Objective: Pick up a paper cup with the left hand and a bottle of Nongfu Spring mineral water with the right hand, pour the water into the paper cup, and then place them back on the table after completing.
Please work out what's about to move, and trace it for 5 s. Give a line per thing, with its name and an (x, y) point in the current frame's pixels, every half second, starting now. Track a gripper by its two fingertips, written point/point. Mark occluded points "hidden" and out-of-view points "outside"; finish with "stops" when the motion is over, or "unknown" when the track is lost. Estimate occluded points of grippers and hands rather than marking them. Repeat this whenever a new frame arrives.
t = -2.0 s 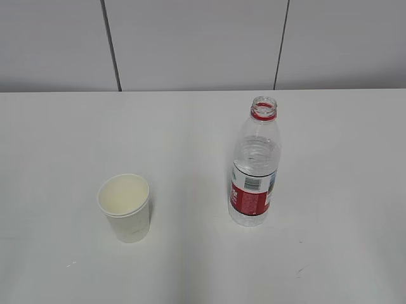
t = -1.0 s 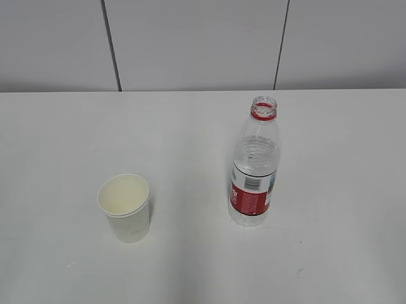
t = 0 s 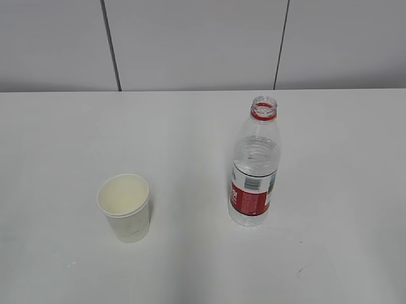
robot's left gripper: outside outside outside outside outside outside outside outside (7, 172)/(33, 181) (47, 197)/(65, 214) (65, 209)/(85, 233)
robot's right gripper: outside outside outside outside outside outside outside (384, 159)/outside (345, 187)/(379, 171) (323, 204)/(352, 185) (316, 205)/(344, 184)

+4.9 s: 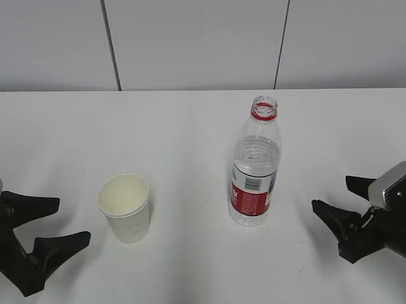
white paper cup: (126, 208) (126, 208) (126, 208) (126, 208) (127, 209) (127, 209) (127, 206) (128, 205) (128, 203) (128, 203) (133, 197)
clear water bottle with red label: (255, 165) (255, 165) (255, 165) (255, 165) (255, 165) (255, 165) (255, 165) (255, 164) (255, 164) (256, 161) (252, 150)
robot's left gripper: (60, 212)/(80, 234) (83, 217)/(100, 241) (124, 200)/(138, 229) (129, 203)/(144, 230) (130, 205)/(142, 229) (131, 208)/(141, 226) (132, 205)/(142, 223) (133, 203)/(143, 221) (134, 202)/(143, 220) (133, 203)/(143, 217) (138, 195)/(147, 209)
robot's right gripper: (318, 205)/(346, 185) (316, 204)/(343, 183) (315, 204)/(343, 183) (315, 204)/(343, 183) (315, 204)/(343, 183) (291, 205)/(313, 182) (266, 211)/(283, 184) (250, 207)/(264, 178) (236, 200)/(249, 171) (237, 196)/(248, 173) (240, 187)/(252, 167)

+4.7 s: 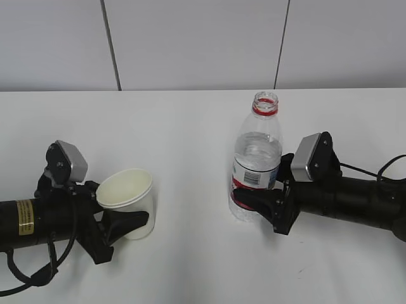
white paper cup: (128, 203) (136, 194) (143, 186) (152, 180) (157, 173) (166, 172) (172, 170) (173, 162) (174, 168) (176, 166) (178, 162)
clear water bottle with red label: (256, 160) (249, 144) (241, 129) (229, 117) (216, 108) (213, 106) (214, 106) (216, 105) (217, 98) (217, 96) (220, 99)
robot's left gripper: (133, 203)/(143, 217) (146, 187)/(154, 201) (153, 182)/(158, 197) (156, 183)/(162, 198) (162, 175)/(168, 189) (173, 172)/(179, 187) (180, 163)/(187, 177) (177, 158)/(185, 171) (177, 167)/(184, 181) (181, 162)/(188, 176) (183, 165)/(189, 180)
robot's right gripper: (238, 192)/(250, 169) (238, 179)/(251, 160) (231, 158)/(241, 137) (227, 146)/(232, 123) (219, 137)/(220, 112) (219, 132)/(218, 107) (223, 125)/(221, 100) (227, 124)/(223, 99) (229, 116)/(225, 91) (228, 110)/(223, 85) (234, 109)/(227, 85)

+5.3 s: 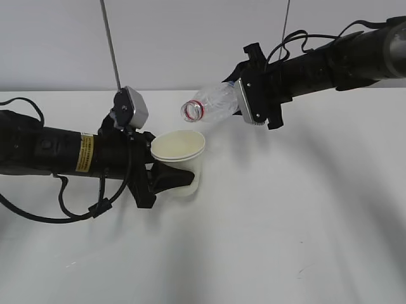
robot's right gripper: (235, 109)/(227, 85) (235, 108)/(226, 85) (236, 108)/(226, 85) (235, 101)/(226, 78) (232, 100)/(221, 78) (232, 93)/(221, 71) (234, 91)/(222, 69) stops

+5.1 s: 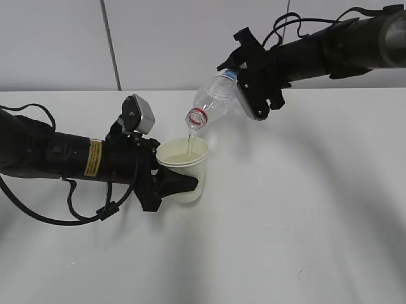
white paper cup: (183, 169) (182, 169) (177, 166) (158, 155) (145, 154) (143, 157) (147, 161) (151, 164) stops
clear water bottle with red label: (219, 94) (217, 86) (210, 71) (204, 65) (215, 76) (234, 85) (235, 90) (237, 96) (238, 95) (237, 101) (234, 113)
robot's left gripper: (187, 168)/(193, 182) (187, 168)/(193, 182) (183, 167)/(190, 180) (158, 152)/(167, 163) (146, 151)/(155, 160) (144, 161)/(154, 171) (147, 158)/(155, 170) (157, 163)/(165, 176) (154, 165)/(164, 182) (146, 178)/(156, 194) (134, 183)/(146, 198)
robot's right gripper: (234, 90)/(223, 69) (234, 85)/(222, 64) (222, 91)/(220, 66) (203, 101)/(211, 83) (204, 105)/(212, 92) (225, 121)/(232, 109) (229, 130)/(234, 115) (228, 129)/(233, 114) (228, 128)/(233, 113) (228, 133)/(233, 117) (225, 143)/(230, 126)

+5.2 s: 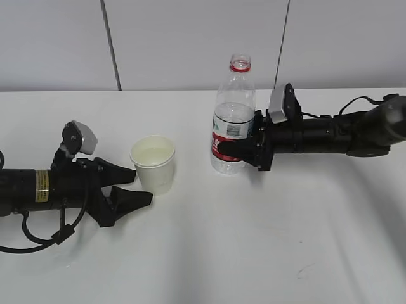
robot's left gripper: (137, 181)/(147, 196) (138, 182)/(148, 197) (119, 176)/(128, 192) (86, 168)/(97, 182) (44, 147)/(61, 155) (5, 136)/(27, 138) outside/(15, 150) outside outside outside outside
robot's right gripper: (223, 146)/(228, 130) (222, 150)/(228, 130) (248, 153)/(252, 131) (267, 150)/(272, 130) (280, 115)/(294, 100) (317, 100)/(337, 92) (343, 94)/(366, 90) (347, 95)/(371, 94) (370, 81)/(396, 81) (366, 61)/(390, 68) (363, 60)/(388, 60)

